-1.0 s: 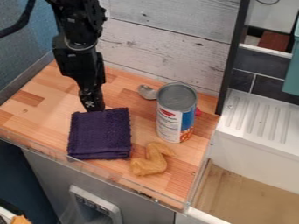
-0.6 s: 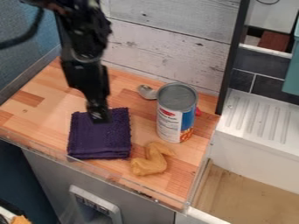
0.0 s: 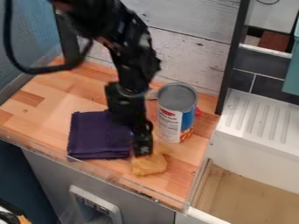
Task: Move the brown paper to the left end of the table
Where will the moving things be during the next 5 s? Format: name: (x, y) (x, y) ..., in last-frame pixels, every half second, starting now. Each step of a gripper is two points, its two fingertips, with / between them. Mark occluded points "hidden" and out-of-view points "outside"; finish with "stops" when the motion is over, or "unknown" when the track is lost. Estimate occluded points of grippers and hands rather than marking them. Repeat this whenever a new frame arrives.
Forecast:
brown toy chicken wing: (151, 160) (151, 160) (156, 160) (155, 156) (150, 140) (115, 96) (96, 80) (87, 77) (88, 82) stops
black robot gripper: (143, 156)/(137, 138) (153, 180)/(144, 159) (156, 185)/(150, 165) (155, 181)/(149, 166) (149, 166)/(143, 152) (114, 117)/(105, 107) (96, 96)/(86, 86) (88, 91)/(77, 81) (88, 96)/(74, 86) (88, 92)/(71, 83) (83, 74)/(68, 69)

